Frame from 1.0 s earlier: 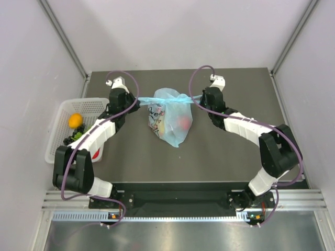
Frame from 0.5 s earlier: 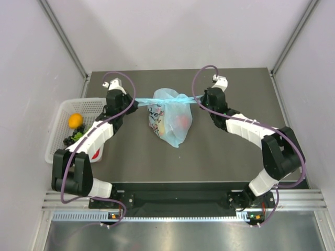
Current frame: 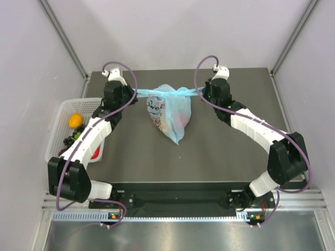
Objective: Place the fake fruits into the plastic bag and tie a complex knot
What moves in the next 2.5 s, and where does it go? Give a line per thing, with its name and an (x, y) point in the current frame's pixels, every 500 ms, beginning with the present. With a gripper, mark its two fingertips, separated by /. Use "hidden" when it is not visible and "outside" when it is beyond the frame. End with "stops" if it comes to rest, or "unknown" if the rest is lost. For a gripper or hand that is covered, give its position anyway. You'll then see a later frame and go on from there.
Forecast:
robot's left gripper: (134, 93)/(134, 93) (131, 92)/(132, 92) (128, 95)/(138, 93) (136, 92)/(147, 90) (115, 107)/(133, 105) (118, 131)/(133, 130)
robot's right gripper: (206, 90)/(206, 90) (203, 90)/(204, 90) (199, 92)/(213, 90) (196, 93)/(213, 89) (222, 107)/(241, 101) (235, 127)/(254, 125)

